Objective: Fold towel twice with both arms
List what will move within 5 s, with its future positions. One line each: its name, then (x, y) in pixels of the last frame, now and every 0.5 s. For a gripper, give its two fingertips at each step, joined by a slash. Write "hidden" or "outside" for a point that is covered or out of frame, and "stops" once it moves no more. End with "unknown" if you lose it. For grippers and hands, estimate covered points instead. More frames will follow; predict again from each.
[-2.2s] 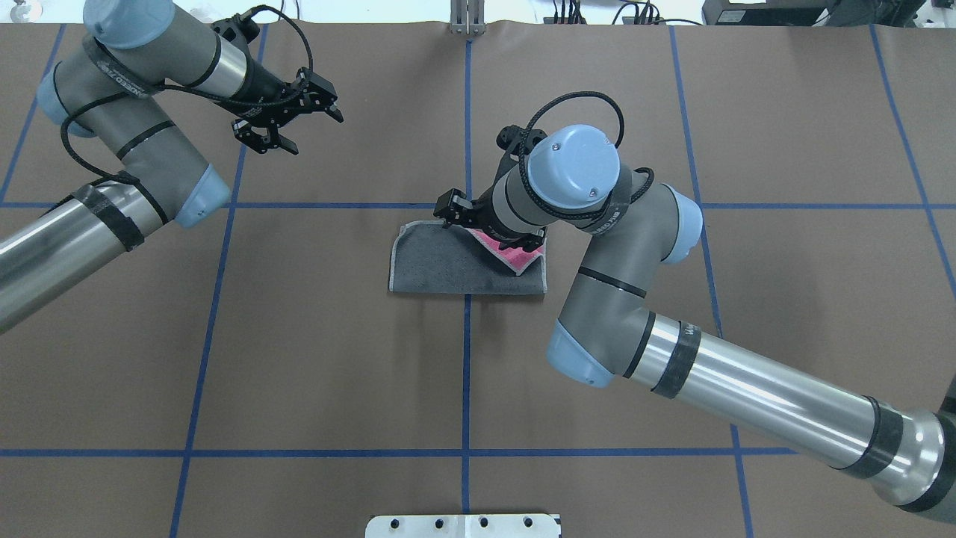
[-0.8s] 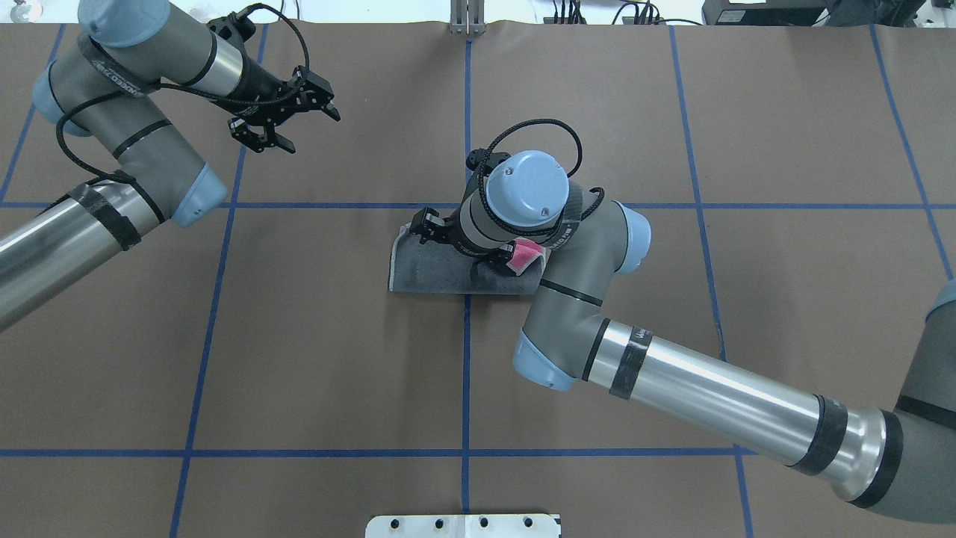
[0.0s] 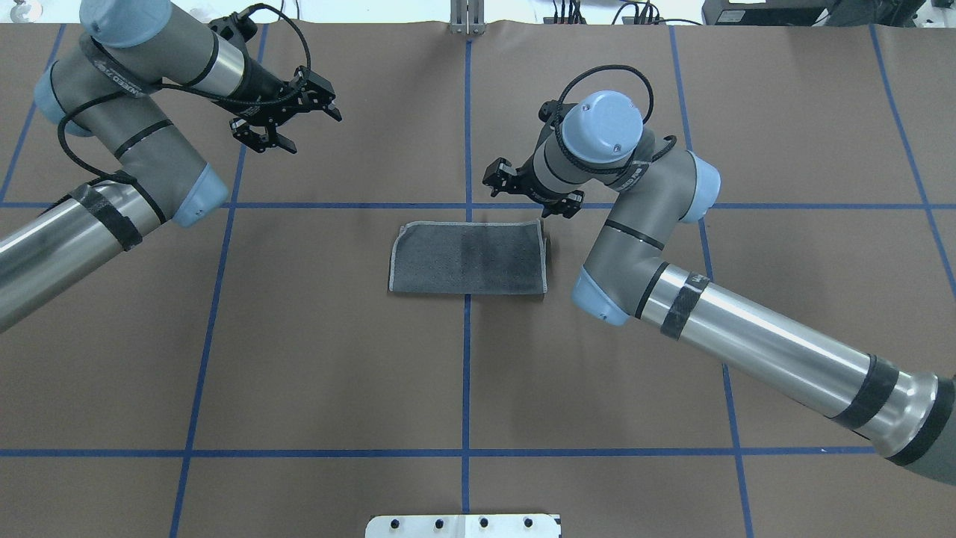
gray and pink towel: (468, 259) (468, 259) (468, 259) (468, 259) (468, 259) (468, 259) (468, 259) (468, 262) (468, 270) (468, 277) (452, 311)
robot's left gripper: (297, 149)/(338, 120) (297, 149)/(338, 120) (295, 149)/(336, 120) (292, 151)/(333, 122) (288, 154)/(329, 125) (287, 155)/(328, 127) (283, 159)/(324, 131) stops
robot's right gripper: (498, 192)/(544, 211) (520, 161)/(566, 183) (530, 195)/(577, 218) (527, 253)/(578, 274) (517, 283)/(565, 301) (521, 282)/(562, 297) (520, 275)/(553, 287) (520, 275)/(547, 285) (536, 276)/(537, 277) (531, 298)/(531, 298) (465, 357)/(465, 357)

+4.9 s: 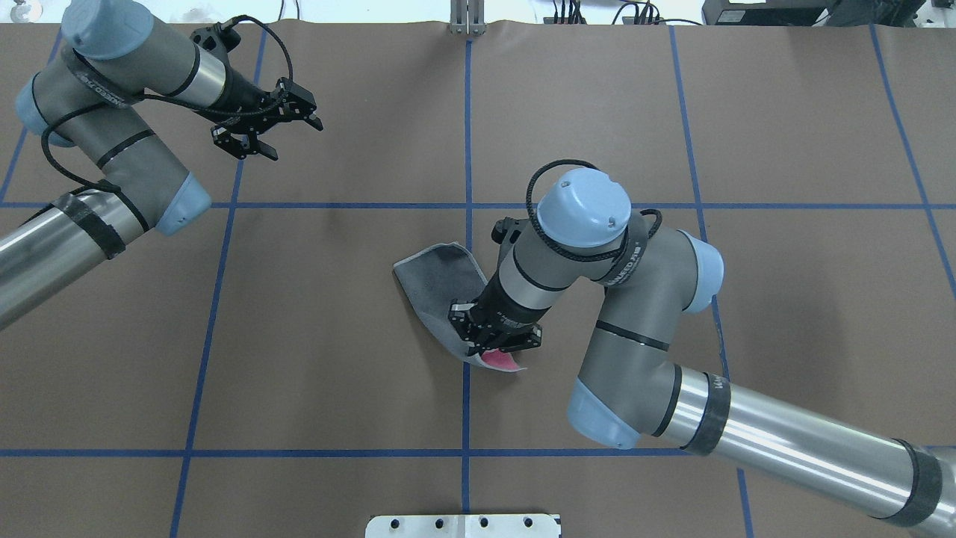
gray and pink towel: (457, 306) (432, 331) (421, 342) (421, 342) (421, 342) (421, 342) (421, 342) (428, 334) (436, 322) stops
robot's left gripper: (279, 156)/(320, 129) (275, 158)/(316, 131) (274, 158)/(315, 131) (275, 157)/(316, 130) (275, 157)/(316, 130) (274, 159)/(315, 132) (271, 164)/(312, 137) (271, 164)/(312, 137) (278, 165)/(318, 139) (307, 191)/(347, 158) (344, 284)/(385, 248)
robot's right gripper: (479, 350)/(479, 350) (413, 362)/(414, 363) (388, 355)/(415, 362) (377, 336)/(436, 354) (386, 294)/(439, 311) (398, 270)/(449, 286) (412, 257)/(462, 274) (429, 238)/(477, 256) (466, 184)/(514, 207) (548, 130)/(594, 155) (614, 107)/(660, 131)

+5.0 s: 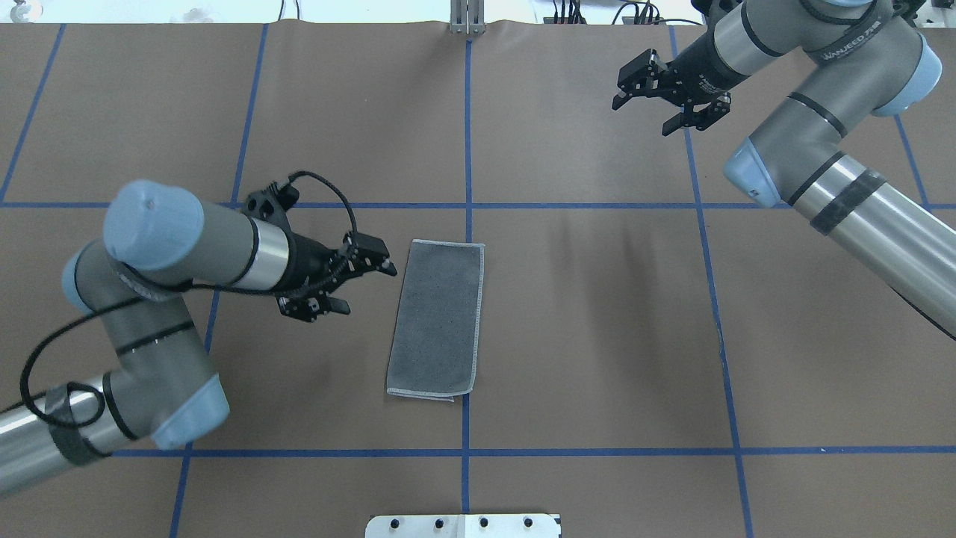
gray and pink towel: (438, 320) (438, 320) (438, 320) (438, 320) (438, 320) (442, 318) (447, 311) (450, 294) (442, 281) (435, 270) (429, 263)
robot's left gripper: (347, 295)/(389, 260) (372, 381)/(417, 352) (376, 392)/(420, 365) (386, 391)/(418, 371) (396, 386)/(414, 375) (420, 379)/(422, 379) (450, 353)/(451, 352) (451, 286)/(453, 285) (434, 249)/(435, 248) (430, 248)/(431, 247) (418, 238)/(419, 237)

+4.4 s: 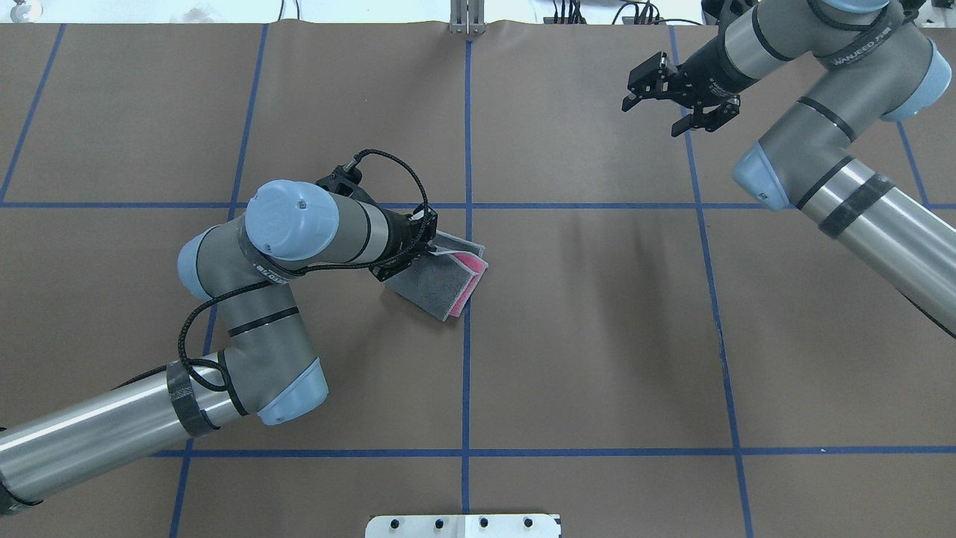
gray and pink towel: (436, 272) (430, 265) (424, 258) (418, 253) (413, 251) stops
robot's left gripper: (430, 248)/(431, 247) (422, 240)/(423, 239) (411, 236)/(412, 235) (407, 234)/(408, 232) (399, 235)/(414, 214) (389, 235)/(418, 196) (396, 222)/(425, 183) (390, 203)/(418, 164) (401, 192)/(430, 150) (421, 212)/(450, 167) (420, 255)/(451, 213)
robot's right gripper: (626, 109)/(671, 131) (624, 113)/(669, 136) (623, 114)/(668, 137) (623, 115)/(669, 138) (624, 116)/(669, 138) (626, 121)/(672, 143) (628, 126)/(673, 147) stops

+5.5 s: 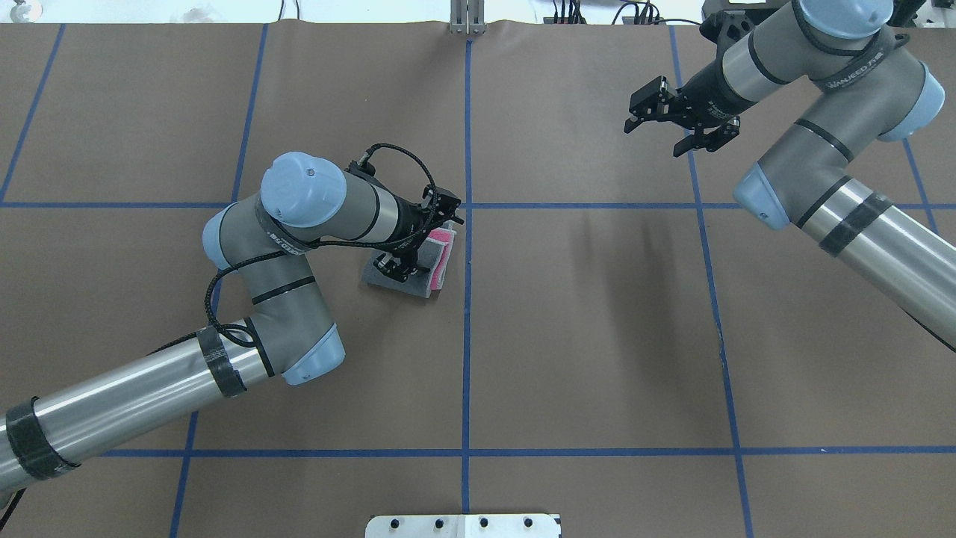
robot's left gripper: (427, 265)/(458, 222) (412, 229)/(446, 183) (299, 150)/(339, 115) (152, 103)/(209, 91) (26, 110)/(88, 120) outside/(43, 154) outside outside outside outside outside
robot's right gripper: (628, 130)/(673, 151) (637, 113)/(683, 136) (704, 104)/(751, 116) (804, 102)/(858, 97) (886, 127)/(943, 115) (930, 143)/outside outside outside outside outside outside

